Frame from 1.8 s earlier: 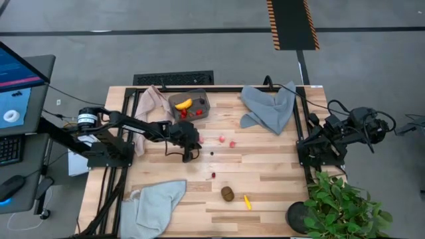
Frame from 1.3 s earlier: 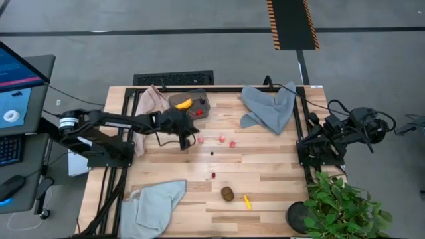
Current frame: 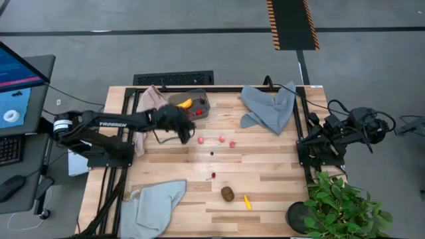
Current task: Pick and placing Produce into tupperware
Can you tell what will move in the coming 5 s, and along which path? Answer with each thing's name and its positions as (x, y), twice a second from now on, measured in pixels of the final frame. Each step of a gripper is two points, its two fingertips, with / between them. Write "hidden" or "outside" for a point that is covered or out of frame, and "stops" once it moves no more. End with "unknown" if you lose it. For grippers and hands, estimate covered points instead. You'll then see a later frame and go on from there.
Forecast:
dark red grape: (213, 175) (213, 175) (213, 175) (213, 175) (213, 175) (213, 174) (213, 171) (210, 143) (200, 116) (193, 104) hidden
robot's left gripper: (195, 124)/(196, 126) (195, 146)/(197, 153) (199, 161)/(203, 169) (205, 170)/(207, 178) (207, 172)/(209, 181) (208, 171)/(210, 178) (210, 172)/(210, 172) (209, 149)/(209, 149) (193, 111)/(193, 111) (189, 107)/(190, 108) (197, 101)/(200, 104)

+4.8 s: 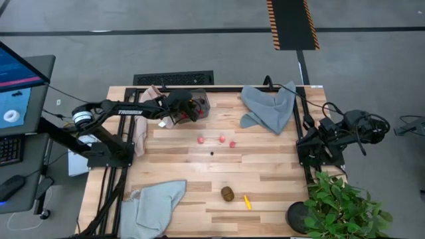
small pink fruit: (232, 144) (232, 144) (232, 144) (232, 144) (232, 144) (232, 144) (232, 144) (232, 144) (232, 144) (230, 141) (223, 131)
robot's left gripper: (193, 103)/(196, 105) (198, 102)/(200, 107) (192, 119)/(192, 126) (178, 137)/(177, 144) (172, 139)/(171, 146) (174, 140)/(173, 147) stops
robot's right gripper: (297, 147)/(296, 145) (294, 135)/(293, 133) (284, 115)/(284, 113) (273, 119)/(275, 113) (258, 123)/(265, 114) (243, 137)/(247, 127) (237, 147)/(239, 137) (232, 150)/(234, 140) (230, 149)/(232, 140) (230, 144)/(231, 142) (220, 134)/(220, 132)

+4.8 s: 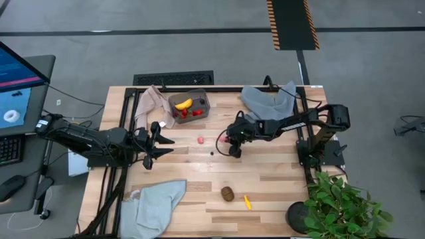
small pink fruit: (226, 139) (218, 118) (200, 106) (197, 106) (198, 110) stops
robot's right gripper: (225, 141)/(226, 138) (212, 121)/(213, 118) (200, 108)/(201, 105) (194, 107)/(197, 102) (196, 109)/(199, 102) (205, 125)/(207, 118) (215, 142)/(217, 135) (222, 141)/(224, 134) stops

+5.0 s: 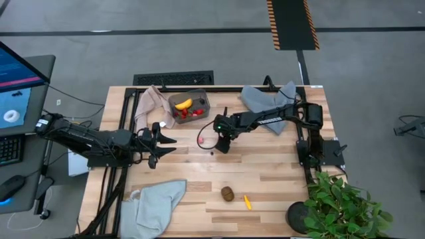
small pink fruit: (221, 135) hidden hidden hidden (193, 106) hidden (195, 103) stops
robot's right gripper: (220, 142)/(223, 136) (217, 139)/(219, 135) (203, 126)/(204, 122) (195, 104)/(197, 100) (191, 101)/(195, 98) (190, 103)/(194, 97) (199, 115)/(202, 106) (203, 140)/(205, 130) (214, 145)/(216, 137) (225, 166)/(226, 157) (217, 158)/(218, 149)

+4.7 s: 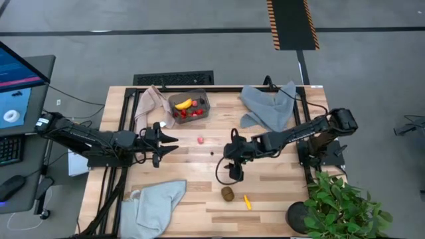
dark blueberry: (212, 153) (212, 153) (212, 153) (212, 153) (212, 153) (212, 153) (211, 152) (203, 146) (195, 120) (193, 109) (194, 109)
robot's right gripper: (224, 168)/(225, 159) (215, 154)/(217, 146) (213, 152)/(215, 145) (212, 154)/(215, 147) (212, 155)/(214, 148) (210, 155)/(212, 148) (210, 154)/(212, 149) (204, 149)/(205, 147) (192, 122)/(193, 119) (194, 106)/(197, 102) (193, 108)/(198, 100)

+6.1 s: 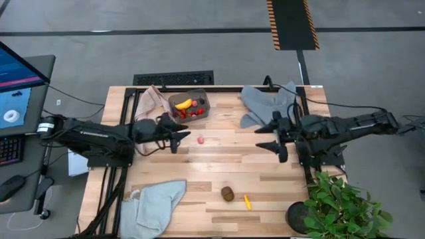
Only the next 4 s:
small pink fruit: (201, 140) (201, 140) (201, 140) (201, 140) (201, 140) (201, 140) (203, 137) (209, 124) (194, 107)
robot's left gripper: (188, 127)/(190, 132) (202, 131)/(204, 136) (198, 135)/(200, 139) (195, 132)/(199, 140) (198, 135)/(201, 143) (199, 136)/(202, 144) (204, 137)/(205, 139) (212, 119)/(214, 122) (194, 101)/(196, 104)
robot's right gripper: (256, 144)/(254, 132) (273, 168)/(267, 154) (276, 172)/(270, 160) stops

